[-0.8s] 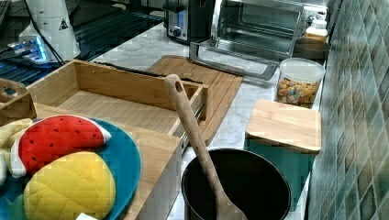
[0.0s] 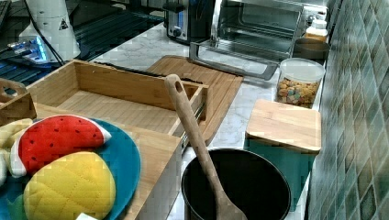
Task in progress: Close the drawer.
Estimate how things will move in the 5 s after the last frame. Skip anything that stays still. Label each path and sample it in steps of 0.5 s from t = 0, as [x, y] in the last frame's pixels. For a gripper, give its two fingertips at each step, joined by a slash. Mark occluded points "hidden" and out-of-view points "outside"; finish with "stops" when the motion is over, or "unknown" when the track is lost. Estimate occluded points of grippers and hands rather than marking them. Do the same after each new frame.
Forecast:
wooden drawer with black handle: [119, 101] [119, 101] [119, 101] [117, 103] [109, 109] [101, 115] [80, 132] [61, 148] stops
black robot gripper: outside outside outside [163, 74]/[167, 73] [157, 83]/[160, 82] [151, 92]/[154, 91] [135, 112]/[138, 110] [119, 129]/[123, 127] stops

